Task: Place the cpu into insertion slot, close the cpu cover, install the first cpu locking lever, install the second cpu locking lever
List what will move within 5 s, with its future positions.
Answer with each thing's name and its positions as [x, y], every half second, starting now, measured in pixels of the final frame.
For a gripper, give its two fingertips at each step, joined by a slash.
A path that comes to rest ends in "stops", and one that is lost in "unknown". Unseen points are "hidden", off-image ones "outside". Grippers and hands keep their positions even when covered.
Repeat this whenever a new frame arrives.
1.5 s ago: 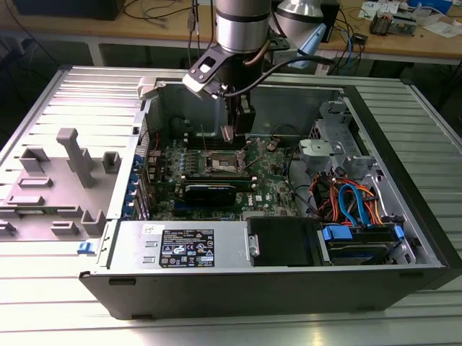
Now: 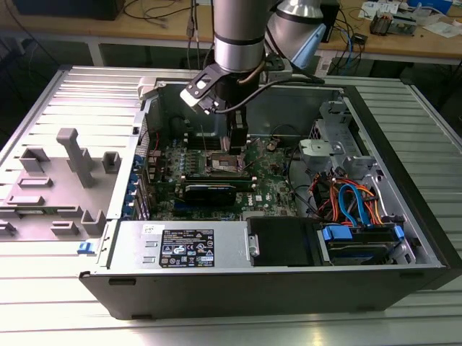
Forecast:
square silver CPU: [230, 146] [229, 148] [228, 150] [227, 152] [226, 155] [225, 157] stops
gripper: [233, 153]/[231, 138] [230, 155]/[228, 140] [230, 156]/[229, 142] [228, 159]/[228, 145] [225, 163]/[225, 148] [225, 165]/[225, 151] stops

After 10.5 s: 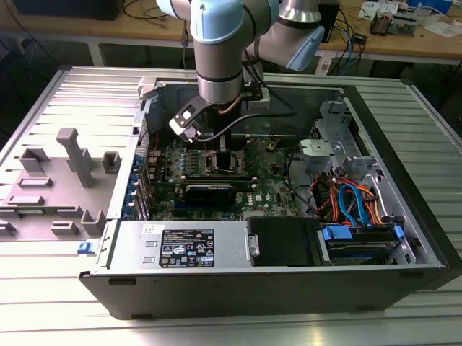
gripper: [223, 170]/[223, 156] [223, 170]/[223, 156] [223, 170]/[223, 155] [223, 171]/[223, 154] [223, 171]/[223, 154] [223, 171]/[223, 154] [223, 170]/[223, 153] [223, 168]/[223, 152] [223, 165]/[223, 149] [223, 163]/[223, 152] [223, 159]/[223, 157]

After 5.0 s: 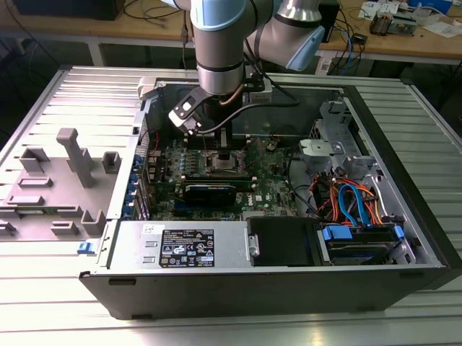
gripper: [223, 159]/[223, 157] [223, 158]/[223, 158] [223, 158]/[223, 157] [223, 158]/[223, 157] [223, 158]/[223, 157] [222, 157]/[222, 157] [223, 153]/[223, 153] [223, 153]/[223, 152] [225, 152]/[225, 152] [225, 150]/[225, 150] [225, 146]/[225, 146]

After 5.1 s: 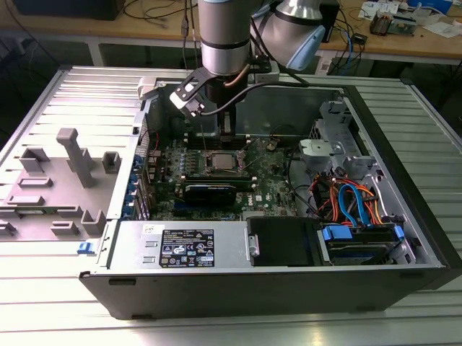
gripper: [225, 146]/[225, 146] [225, 146]/[225, 146] [225, 146]/[225, 146] [226, 146]/[226, 146] [228, 146]/[228, 146] [229, 146]/[229, 146] [229, 145]/[229, 145] [229, 143]/[229, 143] [230, 140]/[230, 140] stops

